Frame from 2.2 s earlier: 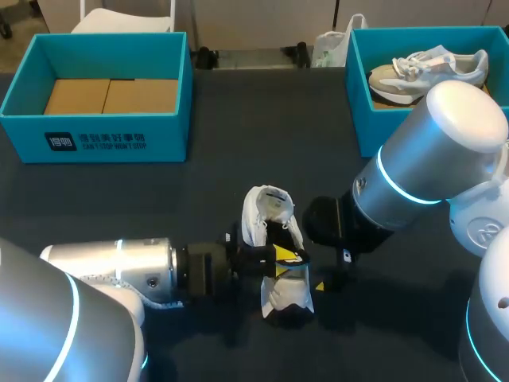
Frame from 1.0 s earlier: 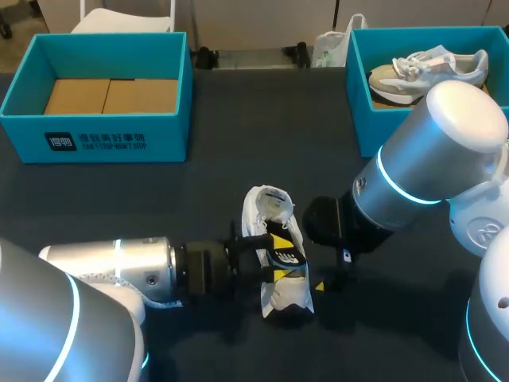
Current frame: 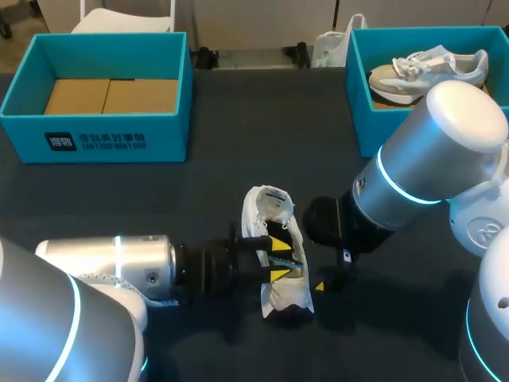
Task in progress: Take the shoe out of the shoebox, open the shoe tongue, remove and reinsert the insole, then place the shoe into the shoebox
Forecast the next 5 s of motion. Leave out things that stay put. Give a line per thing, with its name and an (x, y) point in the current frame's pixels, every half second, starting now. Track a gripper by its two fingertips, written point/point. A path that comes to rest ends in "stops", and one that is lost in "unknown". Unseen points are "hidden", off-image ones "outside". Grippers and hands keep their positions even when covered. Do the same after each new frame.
robot's left gripper: (289, 250)/(288, 267) (277, 251)/(275, 271) (256, 249)/(249, 269) (222, 251)/(210, 266) (184, 235)/(183, 235) (192, 223)/(191, 223) (219, 225)/(219, 225) (245, 234)/(245, 234) (268, 249)/(267, 249) (271, 250)/(270, 250) (264, 258)/(263, 258)
robot's right gripper: (322, 289)/(319, 246) (345, 277)/(344, 236) (386, 267)/(378, 224) (396, 266)/(388, 222) (434, 254)/(426, 211) stops

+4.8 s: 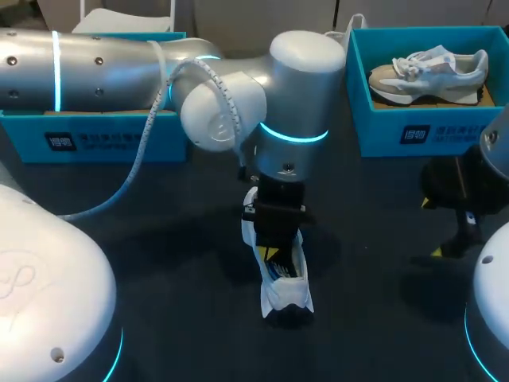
robot's left gripper: (266, 255)/(265, 255) (265, 265)/(265, 265) (273, 258)/(273, 258) (271, 253)/(271, 253) (270, 251)/(269, 251) (265, 258)/(264, 258) (274, 262)/(273, 262) (264, 265)/(263, 265) (269, 268)/(269, 268) (284, 278)/(283, 278) (289, 283)/(288, 283)

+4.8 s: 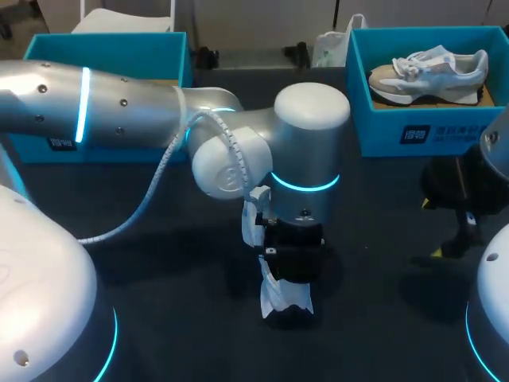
robot's left gripper: (290, 287)/(289, 287) (287, 276)/(287, 276) (281, 251)/(280, 251) (284, 254)/(267, 256) (298, 240)/(255, 246) (295, 212)/(252, 219) (283, 175)/(239, 182) (270, 164)/(248, 167) (279, 186)/(264, 187) (283, 226)/(272, 226) (284, 223)/(274, 224)

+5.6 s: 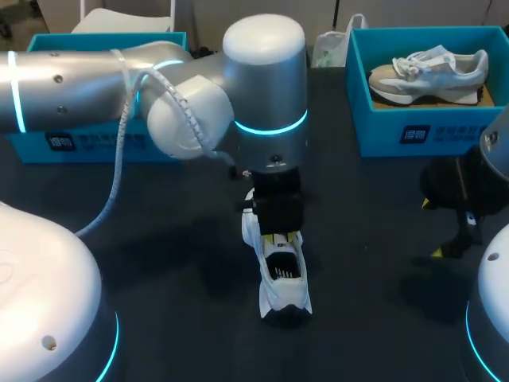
white sneaker with black logo: (277, 253) (277, 253) (277, 253) (277, 253) (277, 253) (277, 253) (277, 253) (277, 253) (281, 246) (283, 223) (268, 188)
robot's left gripper: (286, 239)/(274, 241) (292, 216)/(260, 228) (286, 226)/(246, 250) (274, 233)/(250, 270) (285, 252)/(280, 297) (281, 269)/(281, 314) (288, 276)/(290, 321) (292, 289)/(295, 323) (292, 301)/(292, 310) (285, 286)/(286, 294) (262, 241)/(260, 248)

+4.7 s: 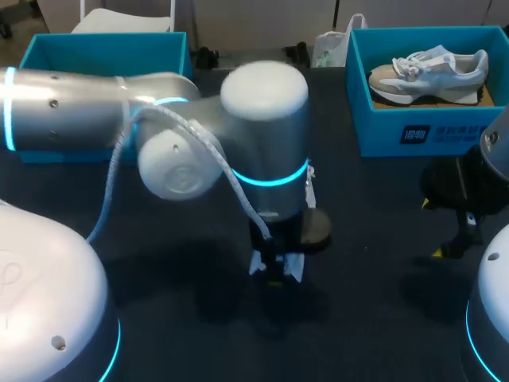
white sneaker with black logo: (283, 212) (258, 172) (233, 132) (202, 90) (146, 43) (92, 18) (83, 11) (60, 7) (59, 10) (64, 11) (72, 15)
robot's left gripper: (277, 274)/(276, 282) (245, 208)/(244, 216) (205, 151)/(203, 158) (197, 143)/(196, 150) (127, 82)/(126, 88) (70, 50)/(68, 55) (64, 41)/(62, 47) (33, 33)/(30, 38) (12, 34)/(6, 38) (4, 27)/outside (9, 31)/(1, 33)

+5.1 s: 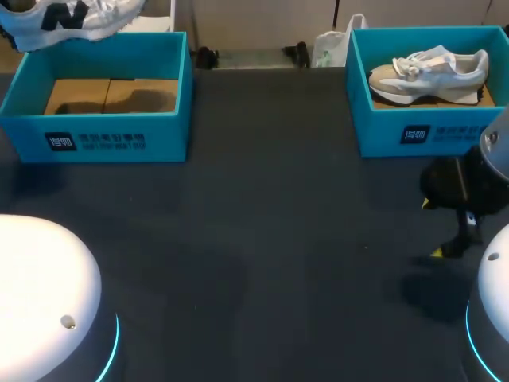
white sneaker with black logo: (74, 16) (81, 30) (90, 43) (99, 55) (97, 66) (96, 77) (91, 86) (95, 99) (101, 109) (103, 113) (104, 115)
robot's left gripper: (5, 26)/outside (12, 34)/(4, 34) (20, 40)/(12, 40) (37, 55)/(29, 55) (36, 69)/(28, 68) (34, 76)/(26, 75) (30, 89)/(22, 89) (33, 106)/(25, 106) (38, 118)/(30, 117) (44, 125)/(36, 125) (47, 131)/(39, 131)

